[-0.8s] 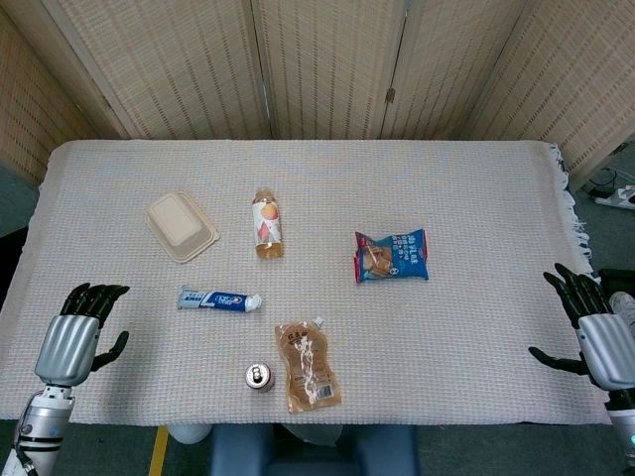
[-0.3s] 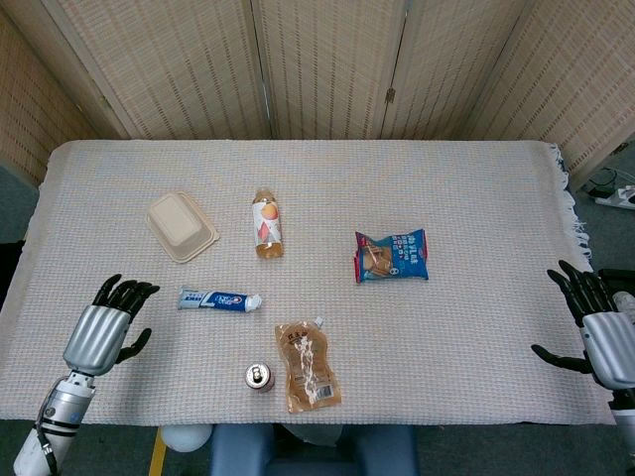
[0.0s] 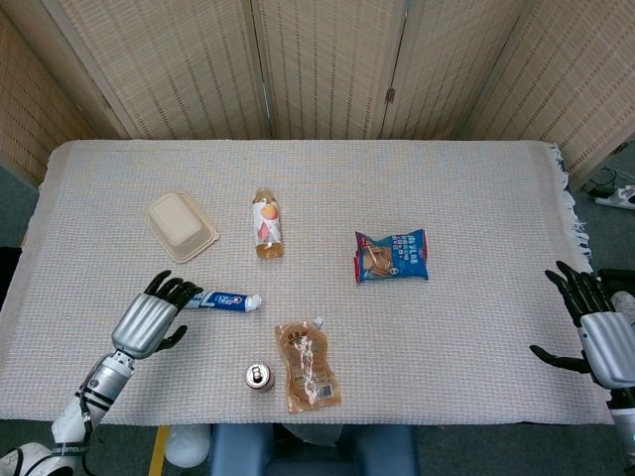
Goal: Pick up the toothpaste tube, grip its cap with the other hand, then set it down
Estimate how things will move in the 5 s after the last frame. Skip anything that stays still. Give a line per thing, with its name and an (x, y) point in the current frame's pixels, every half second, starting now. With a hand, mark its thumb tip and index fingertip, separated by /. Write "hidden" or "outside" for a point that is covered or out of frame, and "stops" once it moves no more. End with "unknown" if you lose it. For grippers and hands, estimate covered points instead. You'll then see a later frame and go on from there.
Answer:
blue and white toothpaste tube: (219, 300) (219, 300) (219, 300) (224, 297) (247, 297) (279, 310) (289, 315) (286, 312) (287, 311) (295, 313) (295, 311)
left robot hand: (185, 327)/(201, 290) (209, 316)/(224, 288) (206, 309)/(215, 288) (211, 305)/(214, 288) (234, 307)/(238, 290) (266, 317)/(271, 299) (274, 322)/(281, 304) (269, 320)/(275, 302) (270, 321)/(275, 302) (279, 322)/(286, 303) (283, 320)/(289, 300)
right robot hand: (531, 347)/(546, 272) (533, 347)/(548, 272) (531, 347)/(545, 272) (529, 347)/(543, 272) (470, 343)/(461, 269) (386, 338)/(361, 296) (349, 340)/(320, 302) (357, 340)/(330, 303) (358, 341)/(331, 291) (324, 362)/(304, 277) (302, 359)/(282, 274)

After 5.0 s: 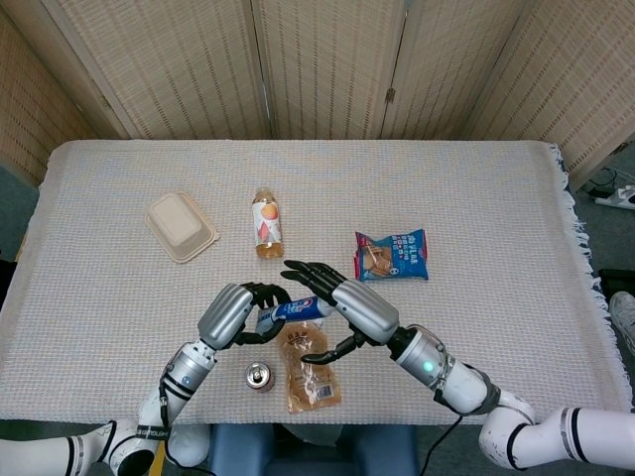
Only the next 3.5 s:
blue and white toothpaste tube: (295, 311) (294, 311) (293, 309) (292, 309) (285, 308) (267, 302) (243, 295) (235, 295)
left robot hand: (283, 320)/(289, 300) (284, 320)/(290, 300) (284, 319)/(291, 299) (284, 319)/(291, 298) (277, 317)/(284, 297) (256, 310)/(263, 292) (228, 302)/(237, 275) (214, 301)/(226, 261)
right robot hand: (302, 359)/(282, 274) (292, 355)/(273, 267) (285, 350)/(268, 262) (284, 350)/(265, 260) (308, 348)/(288, 255) (347, 338)/(333, 245) (388, 324)/(383, 236) (411, 317)/(411, 234)

